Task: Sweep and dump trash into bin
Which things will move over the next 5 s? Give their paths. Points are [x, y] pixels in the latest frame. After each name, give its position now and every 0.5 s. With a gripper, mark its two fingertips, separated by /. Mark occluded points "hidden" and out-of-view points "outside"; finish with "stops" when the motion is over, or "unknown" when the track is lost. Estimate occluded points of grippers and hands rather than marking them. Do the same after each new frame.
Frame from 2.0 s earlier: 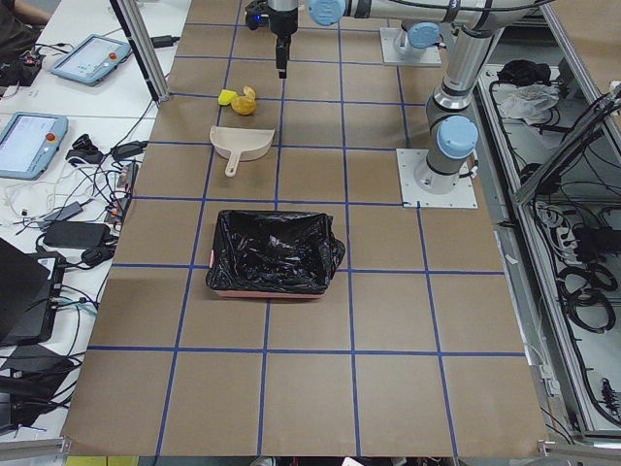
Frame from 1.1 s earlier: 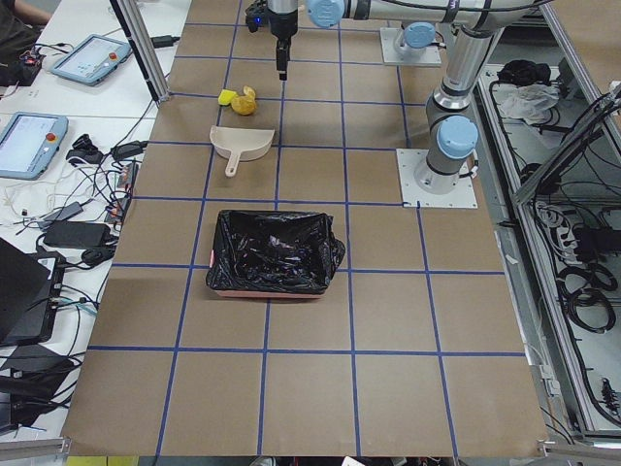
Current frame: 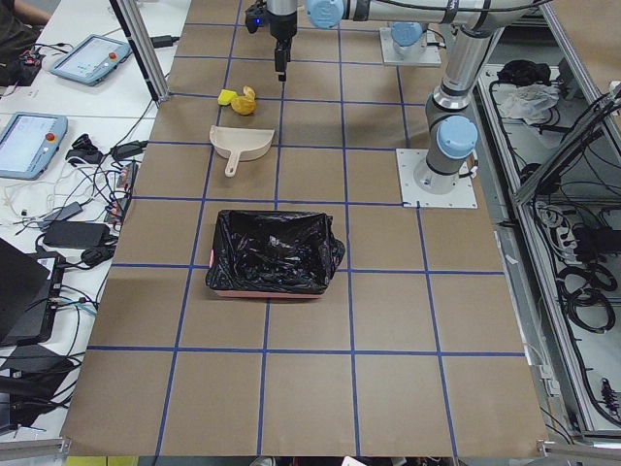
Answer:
beige hand brush with black bristles: [270, 16] [270, 16] [269, 15] [268, 13] [265, 7] [262, 16] [260, 25] [254, 43] [252, 58] [256, 67] [259, 76]
robot's left gripper: [283, 81]/[287, 63] [275, 93]/[286, 75] [250, 115]/[270, 100] [227, 136]/[253, 129] [215, 153]/[243, 153] [220, 159]/[245, 160] [223, 163]/[247, 163] [225, 165]/[247, 165] [228, 166]/[244, 166] stops
robot's right gripper: [290, 11]/[293, 0] [298, 17]/[299, 8] [302, 17]/[303, 11] [301, 12]/[302, 9] [302, 5]/[302, 2] [301, 11]/[300, 7] [300, 21]/[299, 16] [293, 39]/[292, 33] [295, 58]/[294, 52] [298, 70]/[298, 64] [297, 74]/[296, 68]

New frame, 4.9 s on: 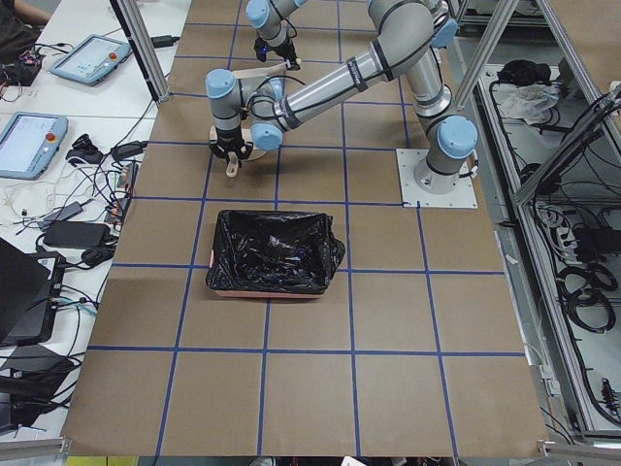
orange-yellow toy potato: [243, 106] [243, 106] [243, 106] [243, 108] [244, 112] [246, 116] [247, 121] [247, 126] stops
robot's right gripper: [297, 73]/[297, 67] [296, 76]/[295, 70] [295, 77]/[295, 71] [295, 77]/[294, 72] [296, 84]/[296, 78] [299, 96]/[299, 91] [301, 106]/[301, 101] [303, 114]/[304, 109] [300, 117]/[301, 112] [296, 118]/[297, 114] [292, 103]/[293, 98]

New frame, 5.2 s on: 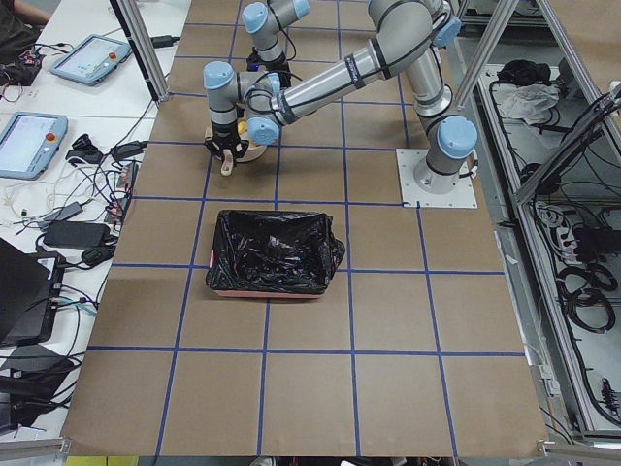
orange-yellow toy potato: [247, 127] [247, 127] [247, 127] [247, 127] [247, 127] [247, 127] [249, 133] [251, 138] stops
robot's right gripper: [290, 99]/[291, 94] [289, 102]/[290, 96] [283, 101]/[284, 96] [283, 102]/[284, 97] [288, 108]/[289, 103] [292, 112]/[293, 108] [299, 120]/[300, 115] [298, 128]/[300, 124] [298, 134]/[299, 130] [293, 127]/[295, 122] [292, 99]/[293, 94]

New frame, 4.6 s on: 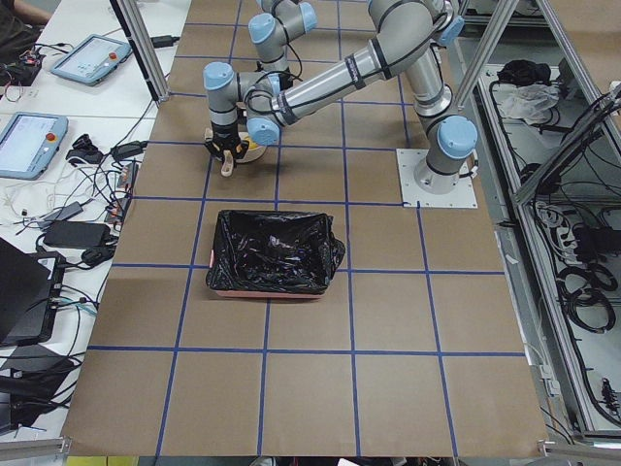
beige dustpan: [238, 146] [237, 143] [237, 143] [238, 147] [246, 161] [266, 191] [287, 221] [291, 243] [285, 261] [278, 277] [269, 274]
beige hand brush with black bristles: hidden hidden [257, 56] [263, 41] [267, 30] [266, 24] [266, 18] stops
orange-yellow toy potato: [252, 142] [252, 138] [253, 137] [256, 139] [267, 151] [290, 181] [313, 210] [318, 230] [310, 244] [301, 256] [298, 249]
curved toy croissant: hidden hidden hidden hidden hidden hidden [273, 230] [268, 238] [259, 253] [251, 265] [252, 259]
robot's left gripper: [225, 166]/[235, 166] [225, 165]/[234, 166] [227, 161]/[237, 161] [229, 166]/[239, 166] [237, 182]/[248, 182] [255, 202]/[268, 201] [287, 250]/[301, 249] [282, 284]/[296, 285] [273, 303]/[287, 304] [258, 300]/[273, 302] [240, 293]/[254, 295]
robot's right gripper: [293, 123]/[294, 118] [291, 92]/[293, 87] [295, 60]/[297, 55] [300, 38]/[301, 34] [305, 22]/[305, 18] [305, 13]/[305, 9] [301, 13]/[301, 9] [301, 13]/[301, 9] [301, 14]/[301, 10] [299, 14]/[299, 5] [290, 1]/outside

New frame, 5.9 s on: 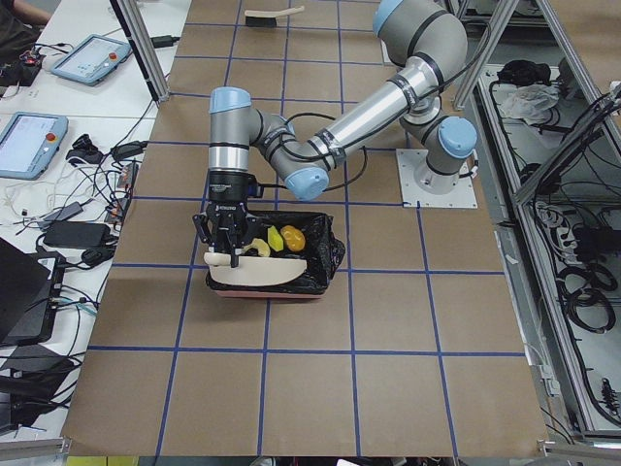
beige dustpan: [255, 270] [247, 230] [242, 192] [236, 154] [234, 132] [238, 137] [241, 142] [242, 145] stops
robot's left gripper: [218, 266]/[233, 268] [220, 239]/[233, 240] [226, 193]/[238, 193] [226, 153]/[237, 153] [223, 149]/[233, 149] [226, 157]/[235, 157] [228, 160]/[237, 161] [227, 159]/[238, 160] [223, 154]/[238, 155] [225, 137]/[240, 136] [237, 108]/[251, 106]

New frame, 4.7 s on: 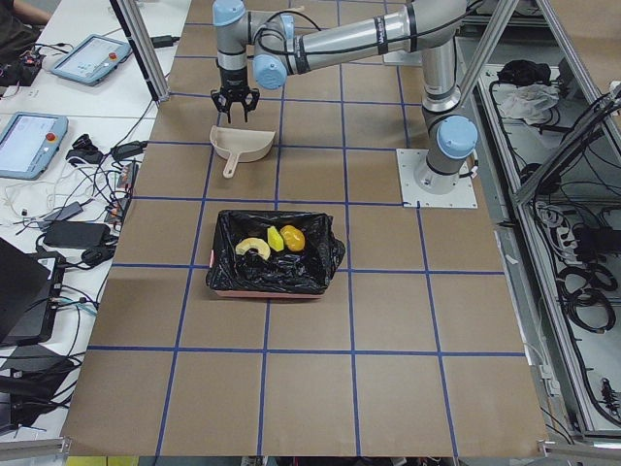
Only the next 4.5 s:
robot's left gripper: [230, 122]/[246, 121] [241, 101]/[256, 98] [245, 96]/[260, 89] [248, 89]/[263, 76] [258, 82]/[268, 65] [266, 81]/[272, 63] [273, 81]/[277, 63] [275, 79]/[279, 61] [274, 81]/[278, 63] [273, 83]/[277, 66]

